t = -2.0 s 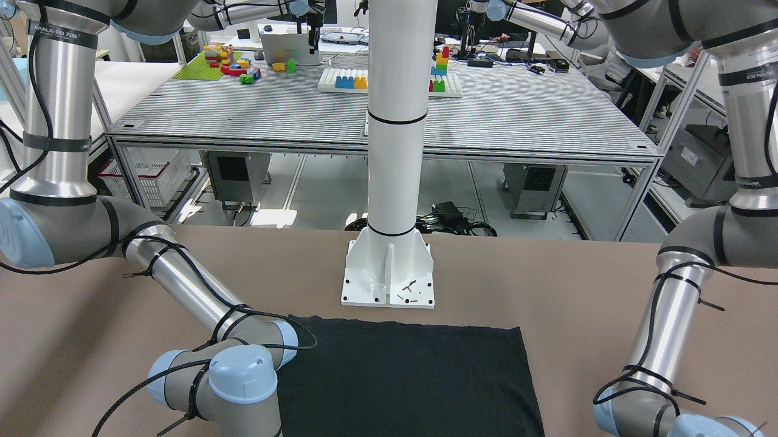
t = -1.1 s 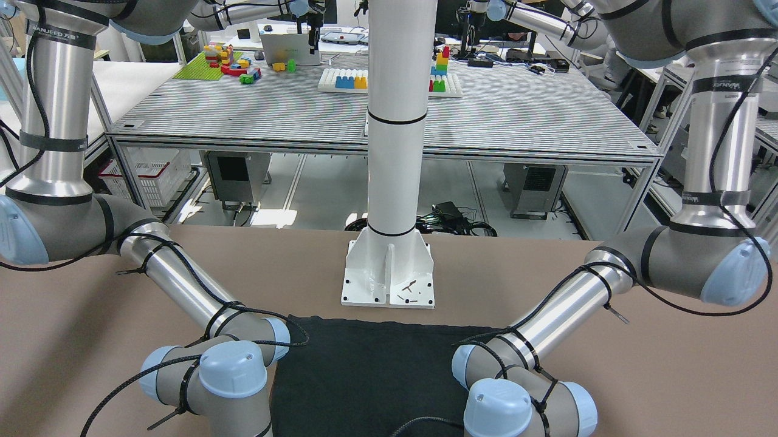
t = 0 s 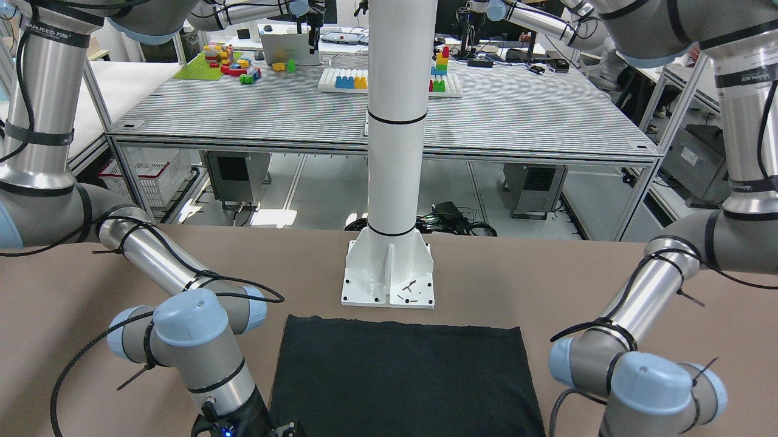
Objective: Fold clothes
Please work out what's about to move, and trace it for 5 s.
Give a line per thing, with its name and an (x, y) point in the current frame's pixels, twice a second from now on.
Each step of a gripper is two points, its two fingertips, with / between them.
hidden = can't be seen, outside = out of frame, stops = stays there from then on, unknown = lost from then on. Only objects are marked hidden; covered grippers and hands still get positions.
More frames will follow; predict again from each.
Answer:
left gripper: outside outside outside (222, 353)/(260, 343) (244, 331)/(278, 320) (264, 323)/(297, 313) (282, 317)/(310, 310) (293, 319)/(309, 314) (303, 321)/(308, 318) stops
right gripper: outside outside outside (537, 386)/(572, 394) (521, 355)/(553, 365) (526, 353)/(557, 360) (528, 352)/(560, 357) (527, 352)/(559, 357) (524, 351)/(557, 356) (518, 346)/(549, 351) (511, 340)/(540, 345)

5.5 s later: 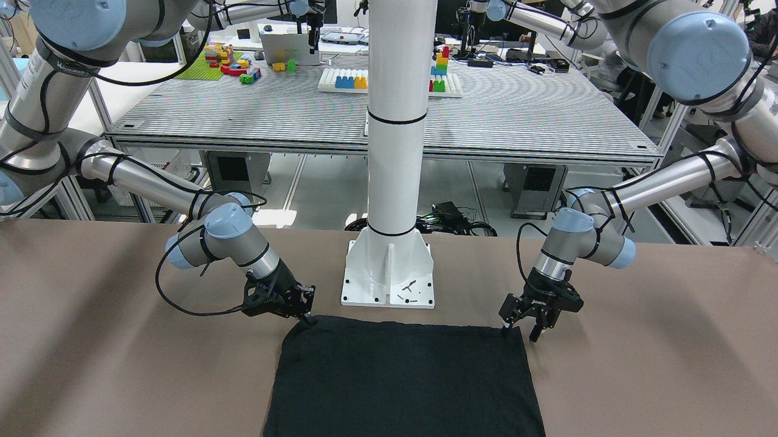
black T-shirt: (404, 381) (404, 381) (399, 372) (391, 357) (383, 341) (380, 353) (377, 374) (374, 394) (370, 412) (367, 415) (366, 416)
left gripper: (309, 324)/(314, 322) (308, 324)/(313, 322) (308, 301)/(312, 299) (308, 262)/(312, 258) (309, 222)/(311, 218) (291, 268)/(294, 265) outside outside outside outside outside
right gripper: (504, 335)/(532, 340) (504, 327)/(515, 330) (499, 308)/(503, 310) (490, 281)/(493, 284) (482, 253)/(483, 258) (481, 272)/(484, 277) outside outside outside outside outside

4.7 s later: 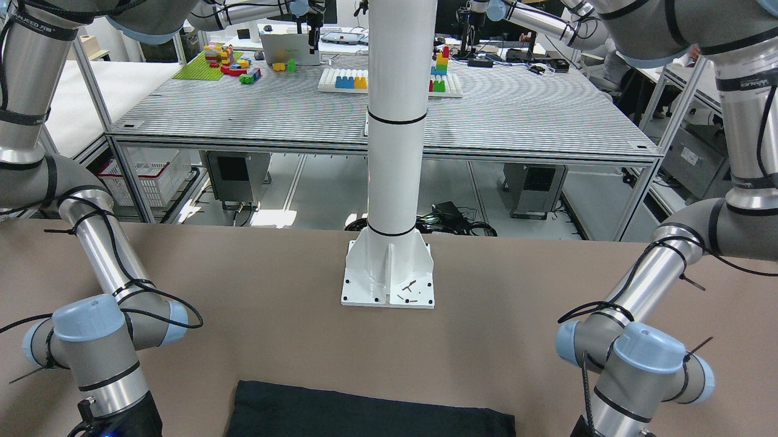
black T-shirt: (366, 416) (366, 416) (366, 416) (366, 416) (366, 416) (366, 416) (367, 416) (367, 415) (357, 401) (350, 391) (350, 390)
left gripper: outside outside outside outside (244, 409)/(253, 399) (248, 402)/(255, 394) (251, 394)/(257, 388) (255, 386)/(260, 382) (293, 339)/(297, 335) (303, 320)/(314, 316) (266, 351)/(292, 346)

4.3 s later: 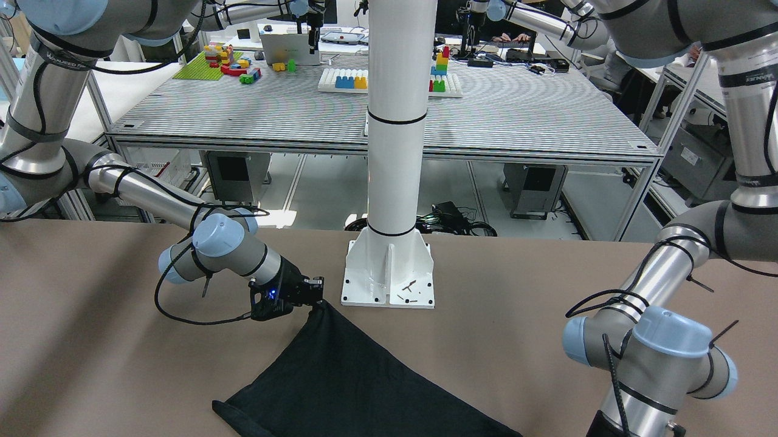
black T-shirt: (350, 391) (350, 390) (350, 390) (350, 390) (350, 390) (352, 391) (356, 393) (360, 395) (369, 400) (381, 406) (382, 407)
left gripper: (319, 307)/(323, 303) (282, 338)/(301, 333) (245, 369)/(279, 363) (235, 380)/(271, 374) (229, 387)/(266, 382) (225, 392)/(262, 387) (222, 393)/(259, 390) (219, 395)/(257, 392) (217, 401)/(257, 399) (216, 410)/(258, 408) outside

